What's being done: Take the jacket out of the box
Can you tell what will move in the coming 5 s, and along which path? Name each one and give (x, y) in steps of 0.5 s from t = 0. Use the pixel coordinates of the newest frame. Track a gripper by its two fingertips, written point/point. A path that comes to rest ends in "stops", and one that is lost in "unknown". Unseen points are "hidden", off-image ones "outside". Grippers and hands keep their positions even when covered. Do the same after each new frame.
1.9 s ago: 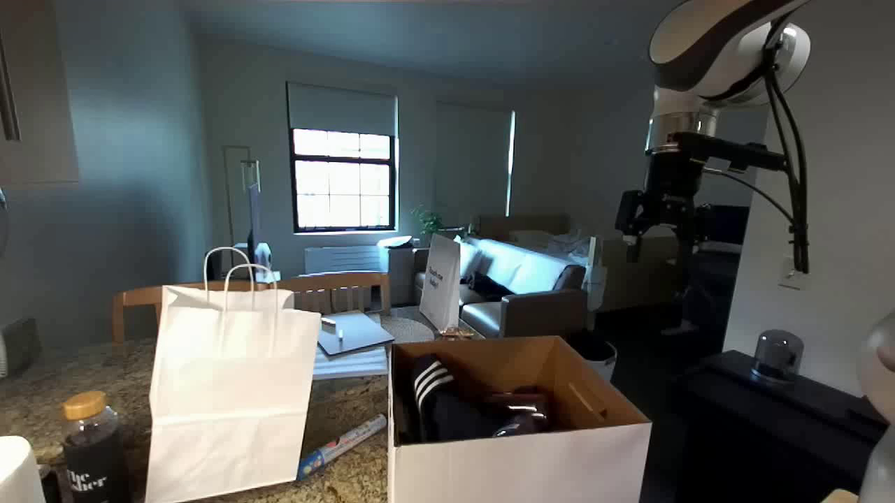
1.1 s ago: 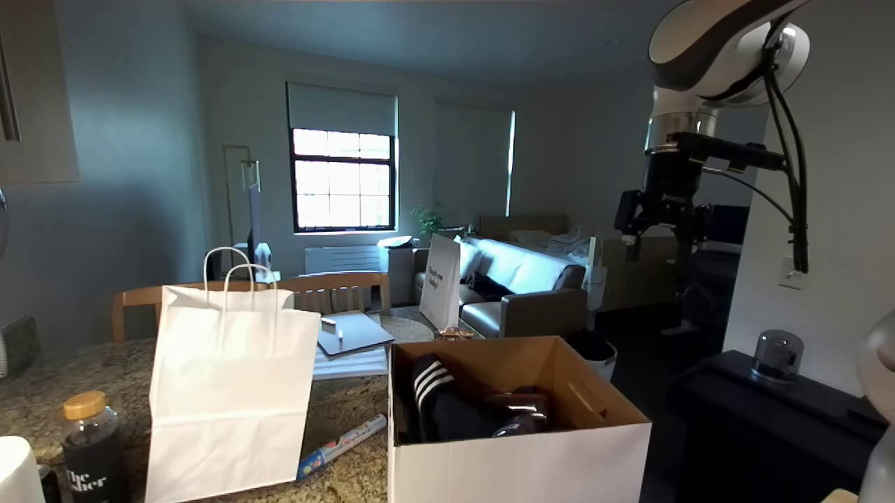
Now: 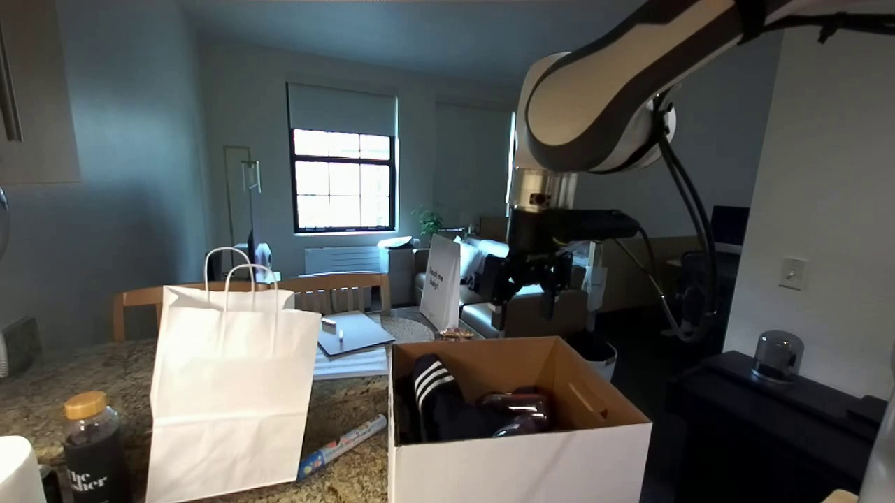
black jacket with white stripes: (450, 408) (450, 408) (450, 408) (450, 408) (450, 409) (450, 413) (447, 415) (446, 418) (445, 421) (438, 423) (435, 422)
gripper: (545, 317)/(501, 326) (540, 331)/(495, 345) (514, 340)/(471, 352) (492, 381)/(448, 397) (481, 383)/(436, 397) (445, 408)/(395, 417) (451, 403)/(400, 410) (475, 395)/(427, 393) (471, 431)/(422, 428) (450, 453)/(409, 450) (417, 459)/(400, 453)

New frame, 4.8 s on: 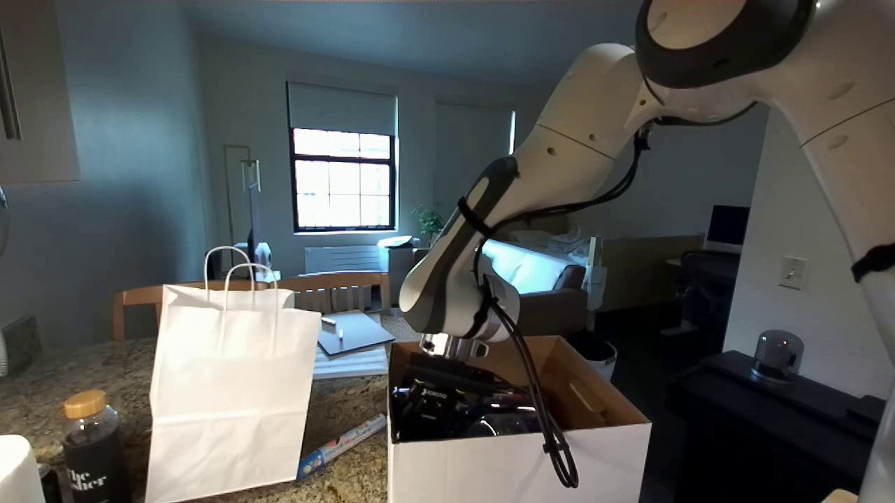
black jacket with white stripes: (436, 423) (434, 419) (434, 414) (434, 408) stops
gripper: (431, 460)/(404, 454) (402, 452)/(399, 451) (425, 430)/(421, 428) (460, 394)/(456, 392) (477, 361)/(453, 354) (476, 388)/(430, 376) (489, 367)/(445, 353) (433, 407)/(388, 396) (436, 403)/(392, 392) (448, 380)/(410, 361) (441, 388)/(408, 362)

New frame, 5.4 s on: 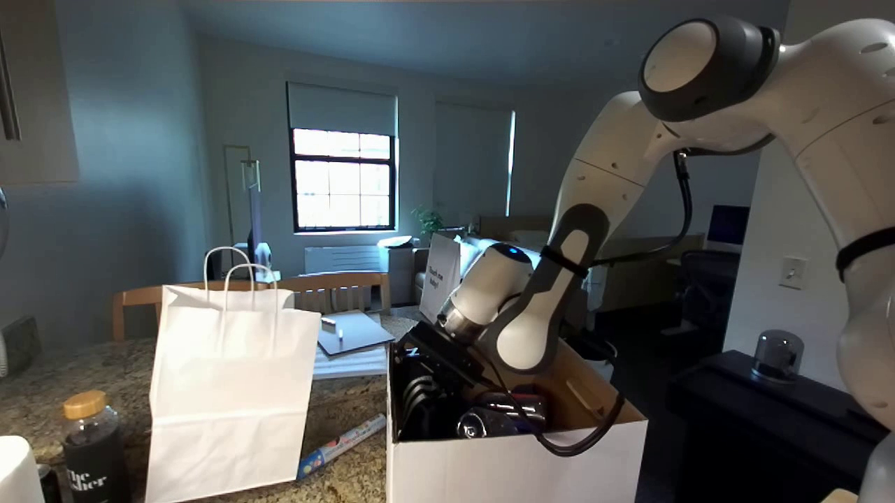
gripper: (430, 400)/(396, 373) (442, 403)/(416, 386) (425, 422)/(417, 416) (427, 415)/(424, 413) (425, 402)/(421, 399) (433, 384)/(418, 375) (450, 409)/(414, 391) (457, 428)/(421, 401) (434, 451)/(408, 432) (425, 446)/(416, 439) (414, 437)/(410, 433)

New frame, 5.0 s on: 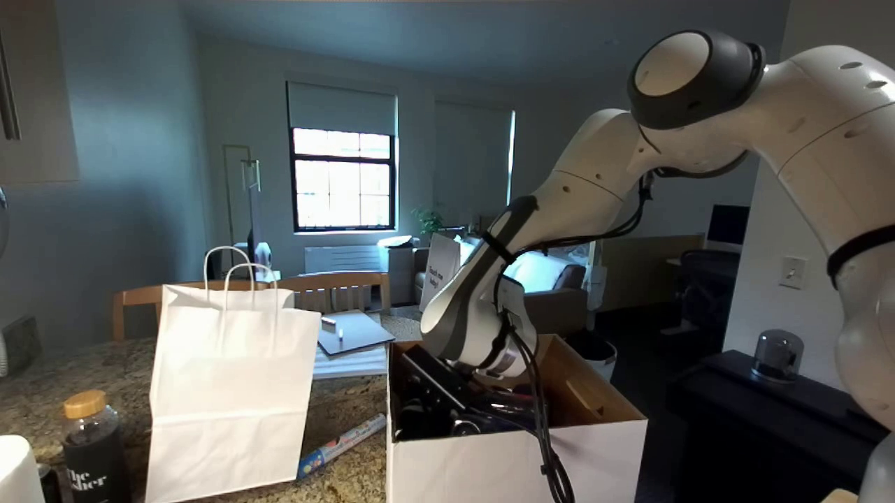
black jacket with white stripes: (431, 425) (435, 415) (443, 394) (443, 383) (442, 372) (442, 362) (450, 366) (452, 375) (458, 370) (480, 358) (502, 355)
gripper: (414, 437)/(410, 433) (413, 411)/(410, 407) (422, 359)/(418, 355) (425, 328)/(421, 323) (403, 320)/(398, 316) (418, 287)/(414, 282) (444, 297)/(440, 293) (445, 332)/(440, 328) (454, 305)/(449, 302) (485, 273)/(481, 271) (524, 254)/(520, 253)

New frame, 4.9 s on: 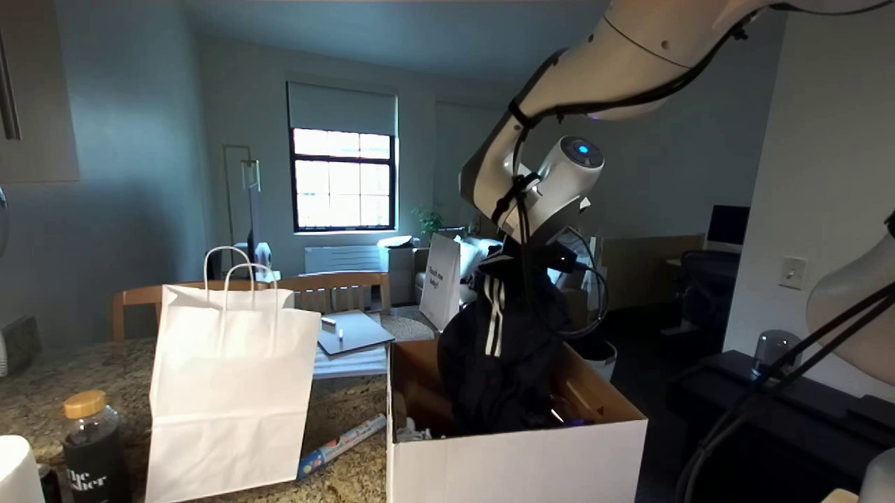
black jacket with white stripes: (501, 355) (506, 356) (499, 347) (474, 312) (489, 301) (493, 325) (496, 349) (496, 333) (488, 295) (451, 286) (429, 269)
gripper: (516, 256)/(512, 254) (542, 259)/(537, 259) (508, 248)/(504, 247) (472, 192)/(468, 191) (486, 182)/(482, 180) (488, 267)/(484, 266) (499, 266)/(494, 267) (502, 239)/(498, 239) (478, 189)/(474, 188) (429, 165)/(425, 164) (402, 144)/(397, 144)

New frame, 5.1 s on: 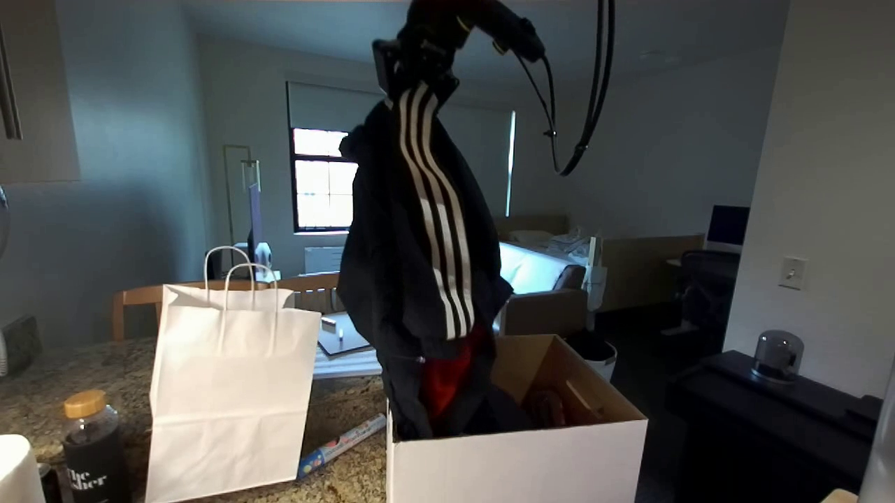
black jacket with white stripes: (427, 265) (346, 197) (331, 172) (277, 239) (234, 343) (233, 418) (252, 461) (301, 479) (358, 470) (368, 464) (368, 464)
gripper: (393, 128)/(388, 127) outside outside outside (195, 173)/(185, 167) (184, 306)/(174, 303) (180, 437)/(170, 435) outside outside outside outside

